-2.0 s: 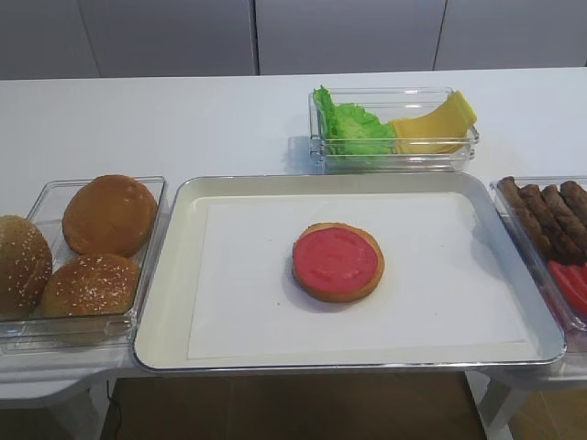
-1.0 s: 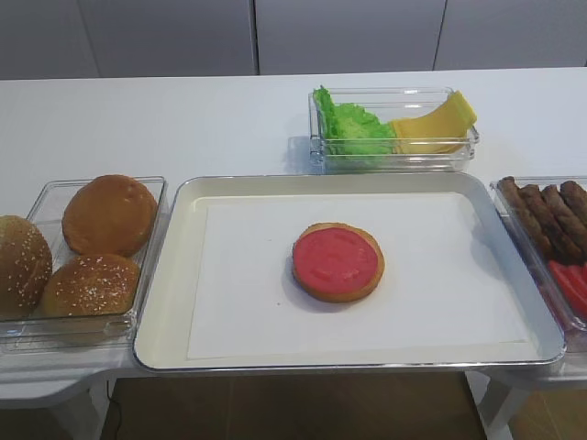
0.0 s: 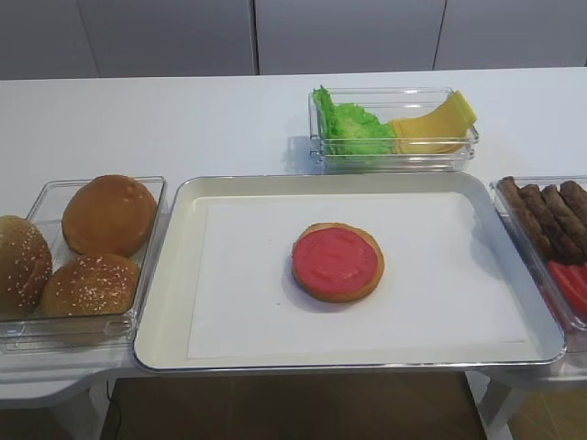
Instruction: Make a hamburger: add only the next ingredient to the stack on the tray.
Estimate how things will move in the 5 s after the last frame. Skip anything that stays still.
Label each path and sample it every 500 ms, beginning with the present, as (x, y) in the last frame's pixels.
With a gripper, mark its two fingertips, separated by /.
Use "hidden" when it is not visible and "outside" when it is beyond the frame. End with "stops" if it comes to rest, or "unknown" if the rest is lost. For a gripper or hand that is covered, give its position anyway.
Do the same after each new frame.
robot's right gripper: outside outside (543, 64)/outside (489, 145)/(539, 135) (488, 189)/(527, 177) (491, 196)/(526, 184) (501, 193)/(520, 187) (507, 191)/(515, 189) (515, 184)/(521, 183) (523, 169)/(531, 167) (496, 193)/(531, 183)

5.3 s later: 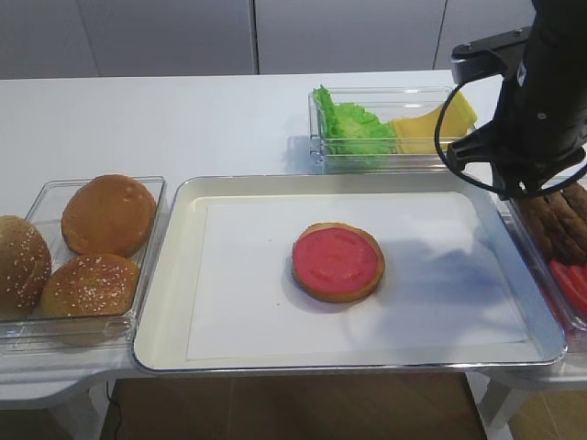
brown meat patty: (529, 221) (530, 222) (532, 221) (531, 205) (532, 179) (480, 175) (430, 176) (392, 202) (377, 214) (373, 220) (371, 227)
robot's right gripper: (503, 190)/(524, 184) (504, 195)/(524, 189) (512, 193)/(522, 191) (523, 174)/(532, 172) (548, 133)/(559, 131) (526, 113)/(536, 110) (415, 143)/(425, 139) (369, 173)/(378, 168) (364, 187)/(372, 182) (357, 189)/(365, 184) (353, 197)/(361, 193)

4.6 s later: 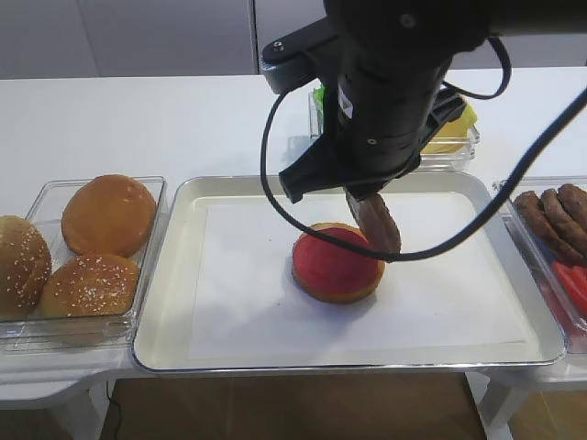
brown meat patty: (373, 220) (371, 228) (374, 225) (375, 225) (373, 227) (373, 227) (370, 229) (364, 233) (344, 250) (338, 255) (338, 255)
robot's right gripper: (357, 189)/(365, 185) (353, 197)/(361, 192) (358, 190)/(366, 186) (357, 194)/(365, 189) (355, 196)/(363, 191) (351, 197)/(359, 192) (344, 202)/(356, 196) (334, 209)/(359, 196) (320, 218)/(362, 199) (318, 223)/(365, 198) (437, 156)/(486, 145)

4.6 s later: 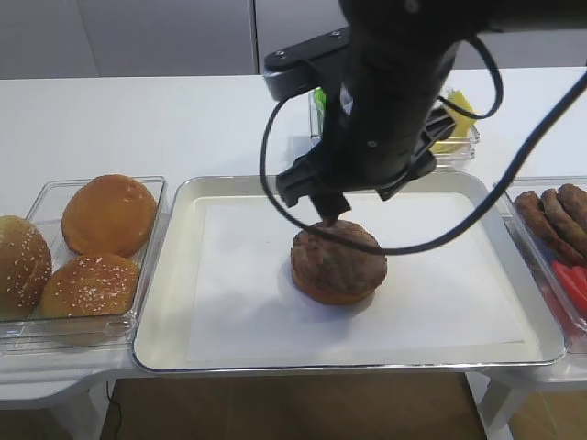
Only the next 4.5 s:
robot's right gripper: (328, 217)/(374, 194) (472, 146)/(522, 138) outside outside outside outside outside outside outside outside

